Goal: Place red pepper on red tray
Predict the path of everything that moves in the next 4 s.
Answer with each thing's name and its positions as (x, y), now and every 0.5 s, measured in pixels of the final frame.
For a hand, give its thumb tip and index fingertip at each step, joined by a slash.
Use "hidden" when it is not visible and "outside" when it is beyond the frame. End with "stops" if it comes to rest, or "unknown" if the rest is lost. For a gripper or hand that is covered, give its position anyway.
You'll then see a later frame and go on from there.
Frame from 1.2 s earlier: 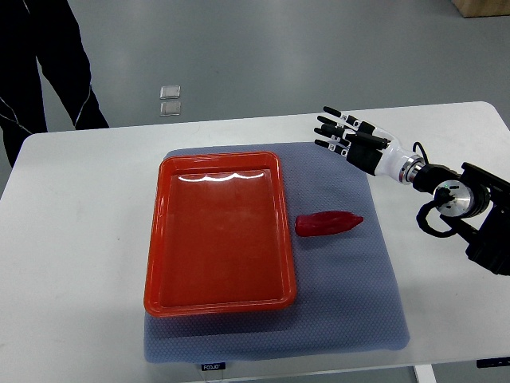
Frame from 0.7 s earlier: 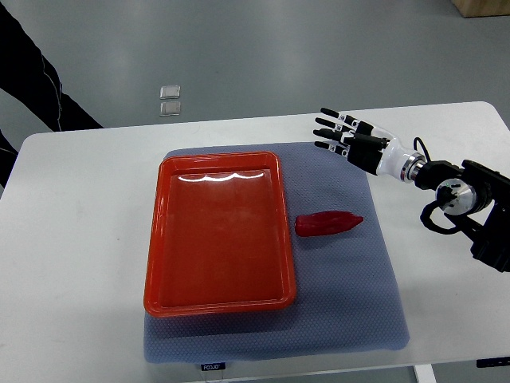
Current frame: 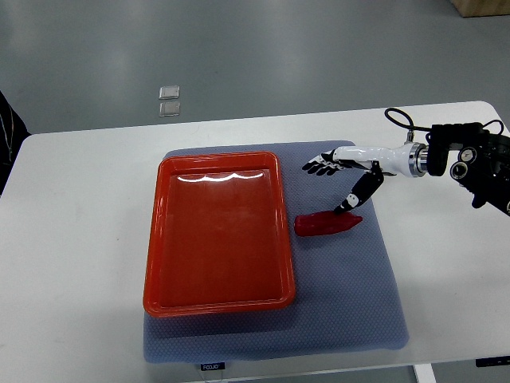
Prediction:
red pepper: (327, 223) (327, 223) (327, 223) (322, 221) (302, 206) (281, 190) (215, 229) (216, 236) (216, 236)
robot hand: (335, 211)/(303, 168) (342, 227)/(303, 189) (337, 233)/(303, 202) (331, 230)/(308, 213) (312, 212)/(290, 197) (292, 194)/(271, 180) (227, 226)/(202, 215) (235, 198)/(206, 148) (302, 155)/(280, 123)

